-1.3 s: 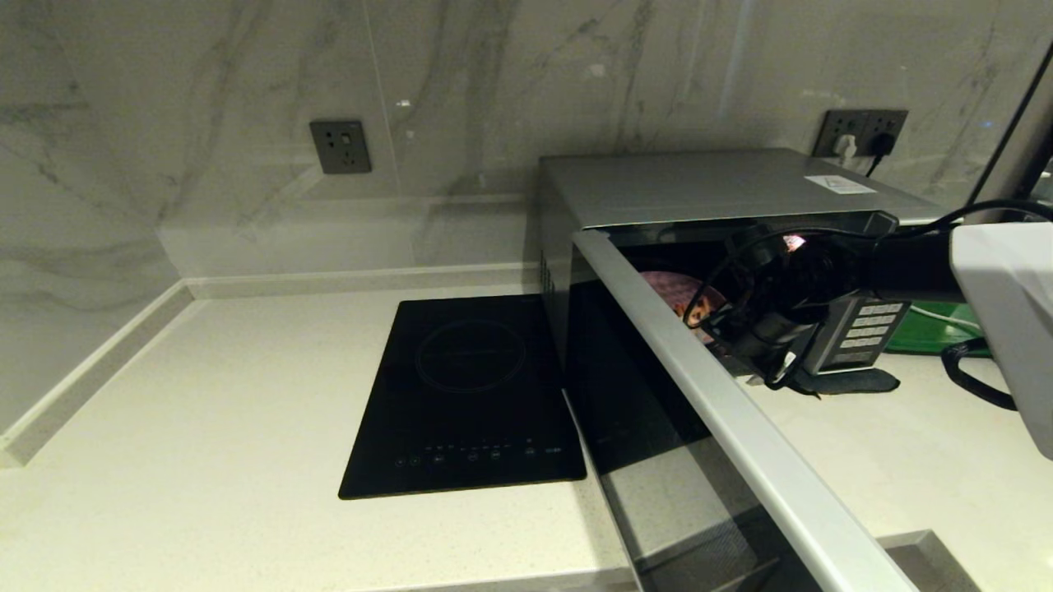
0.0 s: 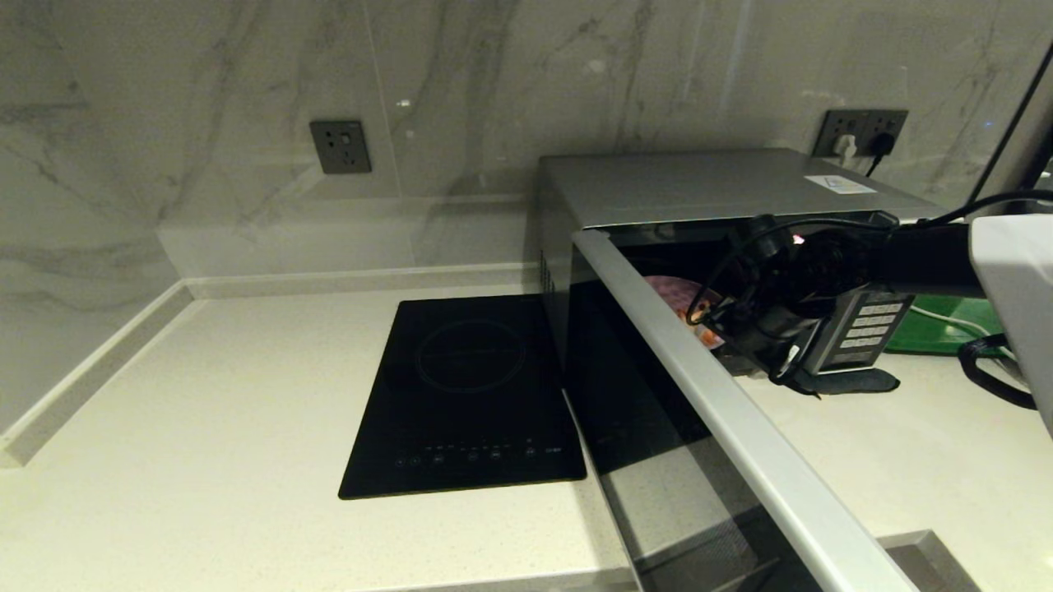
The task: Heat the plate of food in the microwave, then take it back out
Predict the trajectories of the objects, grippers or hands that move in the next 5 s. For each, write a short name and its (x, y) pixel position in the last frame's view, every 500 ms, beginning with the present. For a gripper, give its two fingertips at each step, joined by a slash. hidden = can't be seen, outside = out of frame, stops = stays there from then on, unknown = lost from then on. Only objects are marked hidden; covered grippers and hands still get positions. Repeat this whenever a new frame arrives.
purple plate of fries: (666, 316) (667, 318) (668, 319) (671, 322) (688, 329) (733, 343) (777, 358) (863, 385) (985, 411) (1047, 432) (1050, 462)
robot's right gripper: (706, 336)/(757, 376) (701, 343)/(751, 381) (715, 350)/(734, 363) (728, 349)/(729, 350) (734, 347)/(736, 348) (752, 351)/(753, 352) (802, 375)/(804, 377) (964, 417)/(967, 419) outside outside outside

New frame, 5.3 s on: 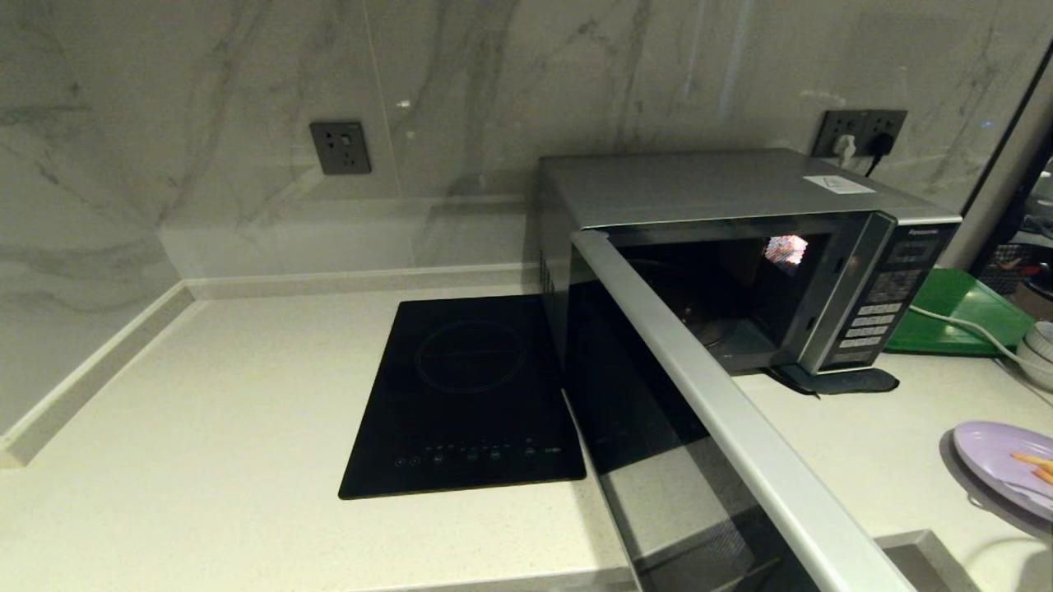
robot's right gripper: outside outside outside outside outside outside outside (790, 251)/(792, 253) (616, 283)/(619, 283) (644, 343)/(647, 343) (698, 373)/(702, 373)

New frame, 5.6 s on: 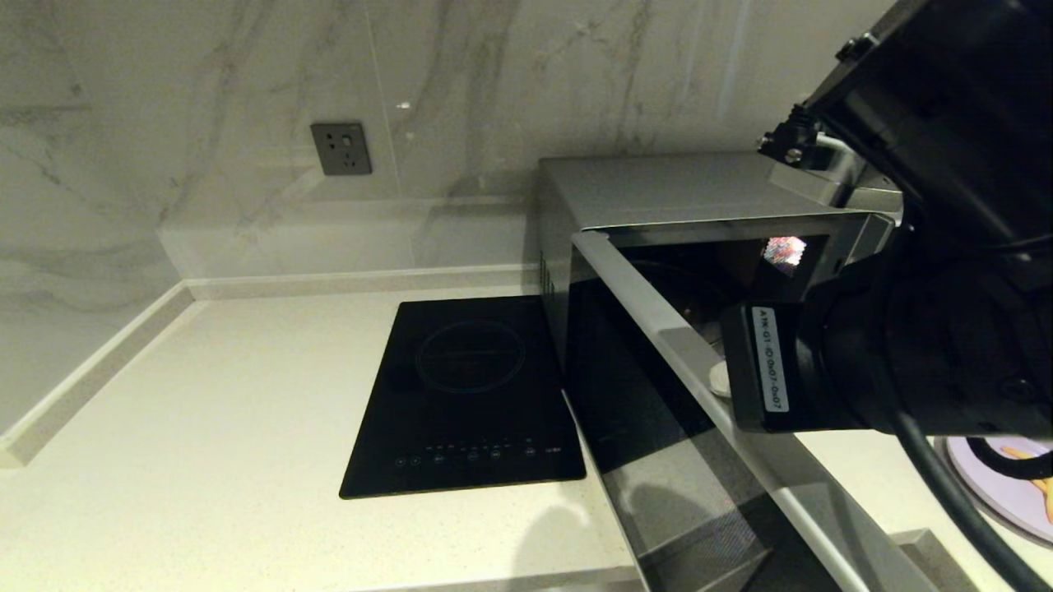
silver-framed black microwave door: (696, 451) (733, 442) (767, 419) (767, 388) (764, 356) (740, 328) (732, 316) stops
robot's right gripper: (720, 388)/(724, 388) (755, 385)/(758, 385) (796, 369)/(800, 370) (842, 344)/(845, 345) (831, 309)/(833, 310) (812, 271)/(814, 272) (812, 223)/(814, 223) (828, 192)/(831, 193) (889, 210)/(892, 210) (920, 295)/(923, 295) (897, 283)/(899, 284)

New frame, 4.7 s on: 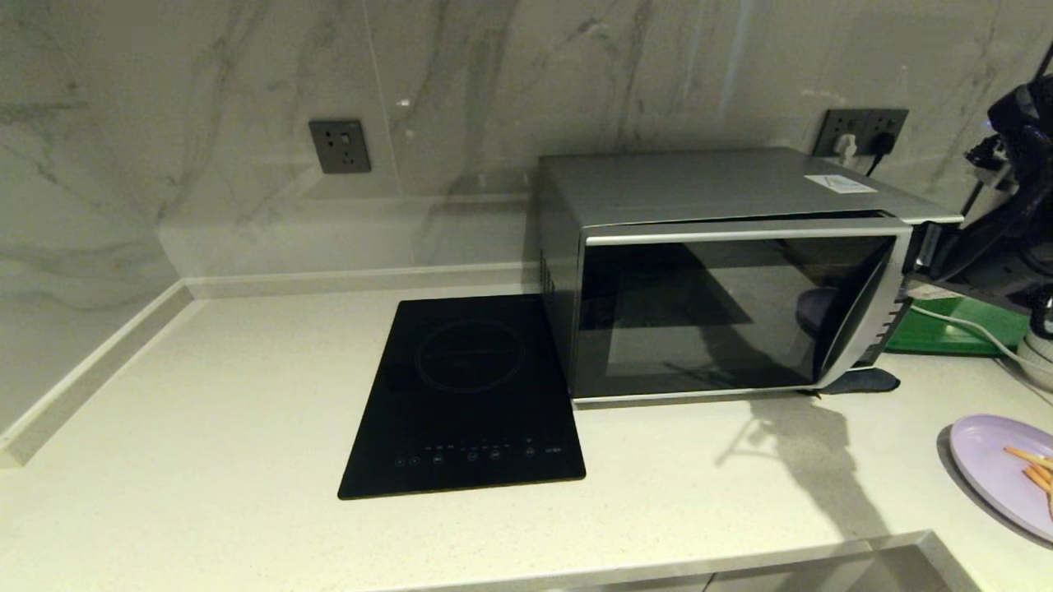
robot's right gripper: (912, 295)/(914, 296) (887, 265)/(889, 266) (869, 253)/(871, 254) (858, 250)/(860, 251) (855, 252)/(856, 252) (849, 248)/(851, 249) (907, 244)/(909, 244) outside outside outside outside

